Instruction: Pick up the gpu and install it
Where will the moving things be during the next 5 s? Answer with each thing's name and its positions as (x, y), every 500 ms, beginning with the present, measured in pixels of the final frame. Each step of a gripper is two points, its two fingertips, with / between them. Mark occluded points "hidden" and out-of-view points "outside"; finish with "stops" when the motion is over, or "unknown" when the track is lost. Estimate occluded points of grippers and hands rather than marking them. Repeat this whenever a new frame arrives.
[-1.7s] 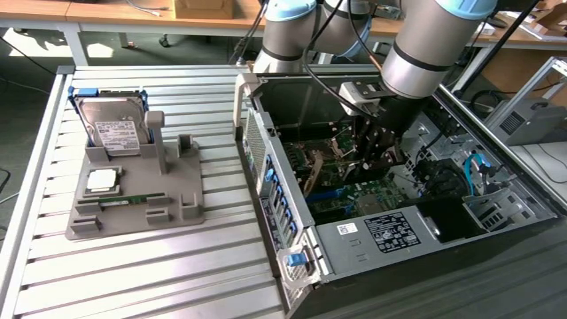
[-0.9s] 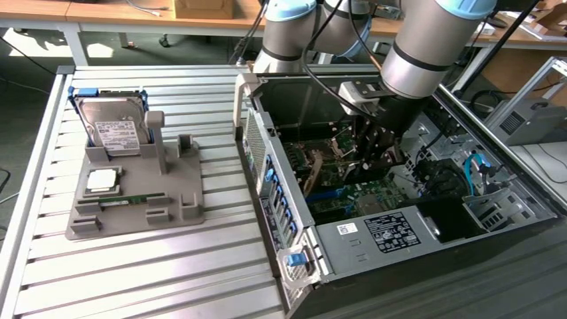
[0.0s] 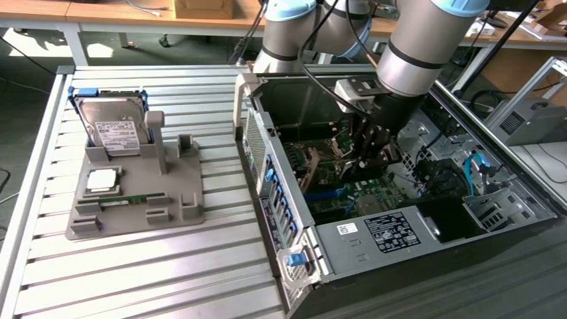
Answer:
graphics card with metal bracket: (339, 176) (337, 175) (336, 175) (336, 175) (334, 177) (332, 178) (330, 179) (328, 181) (326, 182) stops
gripper: (352, 164)/(356, 171) (350, 163)/(353, 171) (349, 163)/(353, 170) (348, 163)/(352, 170) (345, 164)/(348, 171) (341, 165)/(345, 172) (339, 168)/(342, 175) (338, 172)/(341, 180) (334, 174)/(337, 181) stops

